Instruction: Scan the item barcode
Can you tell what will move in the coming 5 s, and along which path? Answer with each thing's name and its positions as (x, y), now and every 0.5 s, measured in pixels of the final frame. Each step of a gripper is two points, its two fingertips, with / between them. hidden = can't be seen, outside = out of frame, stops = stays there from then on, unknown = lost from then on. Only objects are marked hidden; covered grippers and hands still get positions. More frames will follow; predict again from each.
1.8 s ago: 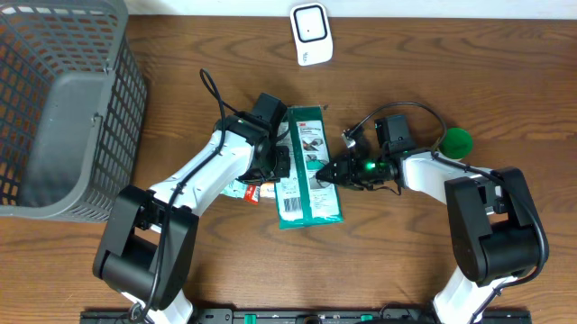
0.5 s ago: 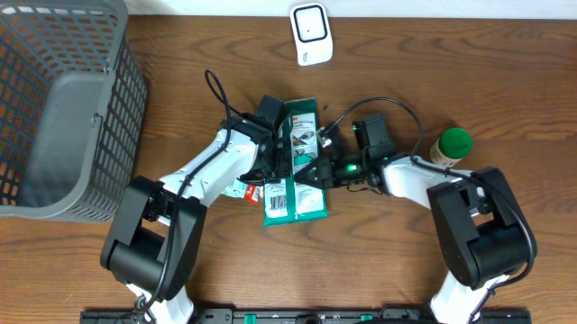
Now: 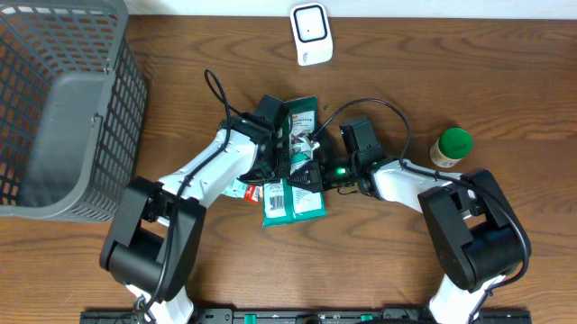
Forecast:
green 3M glove package: (293, 162) (289, 153) (300, 142) (306, 132) (313, 123) (335, 96) (287, 72) (257, 53) (269, 46) (276, 40) (263, 30)
robot's left gripper: (275, 176)/(276, 176) (245, 141)/(247, 141) (184, 151)/(200, 145) (164, 154)/(195, 140) (156, 159)/(194, 142) stops
robot's right gripper: (288, 181)/(288, 181) (282, 179)/(282, 179) (308, 160)/(308, 160) (311, 157)/(311, 157) (310, 145)/(310, 145) (327, 125)/(327, 125) (316, 95)/(316, 95) (307, 56)/(307, 56) (285, 20)/(285, 20) (297, 33)/(297, 33) (291, 28)/(291, 28)

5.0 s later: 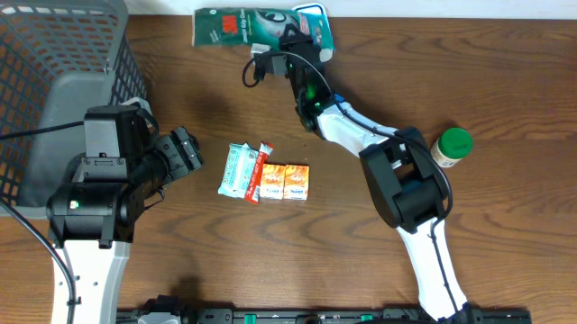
green 3M glove package: (262, 30) hidden (380, 78) (397, 135) (428, 148) (437, 146) (445, 143) (437, 141) (435, 141) (442, 140) (453, 138)
white bottle with green cap: (451, 148) (451, 148) (451, 148) (451, 148) hidden hidden (499, 147) stops
robot's right gripper: (291, 29)/(291, 29) (325, 30)/(325, 30) (385, 111)/(385, 111) (398, 160)/(398, 160) (431, 173)/(431, 173) (459, 170)/(459, 170) (436, 161)/(475, 155) (416, 145)/(455, 135) (371, 138)/(377, 136) (413, 158)/(416, 158) (359, 152)/(392, 148)

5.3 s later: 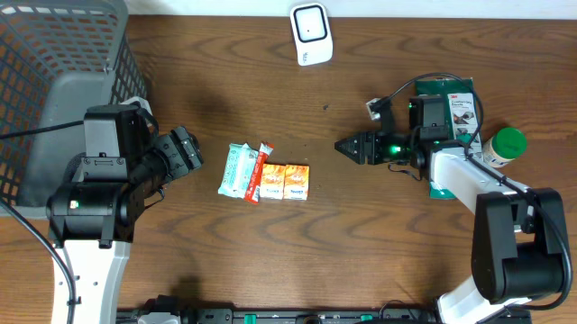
robot's left gripper: (155, 159)/(194, 141) (160, 169)/(192, 153) (170, 174)/(200, 159) (193, 168)/(223, 157) (201, 169)/(231, 159) (202, 167)/(231, 157) (207, 166)/(237, 157) (231, 166)/(232, 165) (253, 166)/(258, 165) (259, 165)/(264, 164) (261, 167)/(266, 167)
robot's right gripper: (336, 146)/(346, 145) (302, 169)/(302, 169) (308, 175)/(308, 175) (313, 176)/(313, 176) (313, 174)/(313, 174) (303, 184)/(303, 184) (311, 183)/(311, 183) (305, 183)/(305, 183) (307, 181)/(307, 181) (304, 180)/(304, 180) (301, 186)/(301, 186)

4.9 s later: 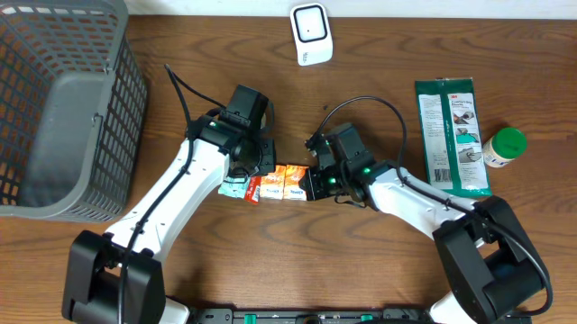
robot's left gripper: (259, 166)/(265, 165) (266, 169)/(271, 168) (272, 175)/(280, 175) (283, 175)/(292, 176) (282, 175)/(295, 176) (288, 178)/(306, 180) (287, 175)/(305, 177) (282, 171)/(299, 173) (282, 172)/(300, 174) (287, 176)/(304, 178) (279, 167)/(297, 168)
robot's right gripper: (300, 185)/(300, 185) (304, 187)/(304, 187) (306, 189)/(306, 189) (309, 189)/(309, 189) (309, 190)/(309, 190) (312, 191)/(312, 191) (311, 189)/(311, 189) (308, 181)/(308, 181) (309, 185)/(309, 185) (313, 185)/(313, 185) (305, 181)/(305, 181)

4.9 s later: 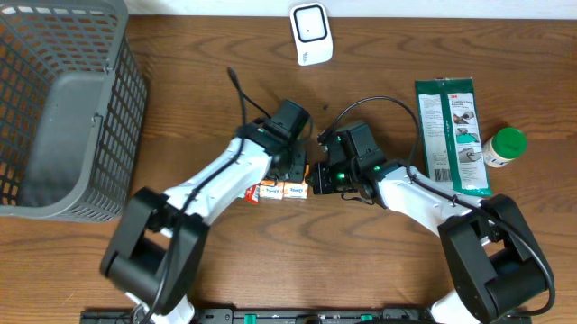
robot's left gripper: (281, 171)/(298, 172) (279, 166)/(297, 168) (283, 171)/(300, 173) (283, 172)/(301, 173) (285, 176)/(297, 178) (289, 177)/(295, 177) (282, 175)/(286, 176) (286, 178)/(291, 179) (283, 176)/(300, 177) (279, 174)/(297, 175) (261, 162)/(263, 162)
robot's right gripper: (305, 181)/(305, 181) (304, 183)/(304, 183) (305, 185)/(305, 185) (309, 191)/(309, 191) (308, 190)/(308, 190) (307, 188)/(307, 188) (306, 187)/(308, 187) (329, 175)/(335, 177) (347, 172)/(352, 174) (347, 173)/(349, 174) (322, 185)/(322, 185)

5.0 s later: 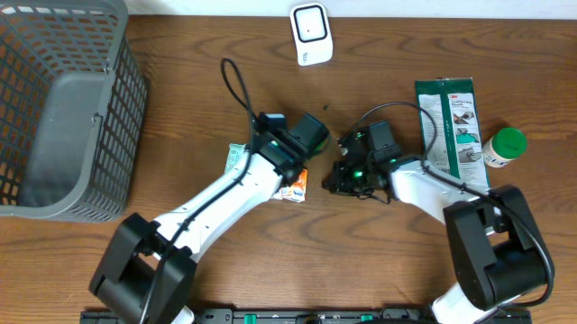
robot's left gripper: (261, 162)/(263, 162) (269, 163)/(270, 163) (273, 171)/(275, 171) (279, 176)/(281, 176) (283, 179)/(285, 179) (287, 178)/(289, 178) (286, 180)/(288, 180) (282, 174)/(286, 174) (239, 148)/(248, 146) (172, 166)/(201, 153) (168, 168)/(204, 152)
robot's right gripper: (322, 185)/(322, 185) (313, 186)/(313, 186) (311, 186)/(311, 186) (305, 188)/(305, 188) (305, 188)/(305, 188) (302, 187)/(306, 187) (296, 186)/(305, 187) (305, 188)/(315, 188) (313, 189)/(329, 188) (307, 170)/(327, 166) (274, 180)/(315, 167)

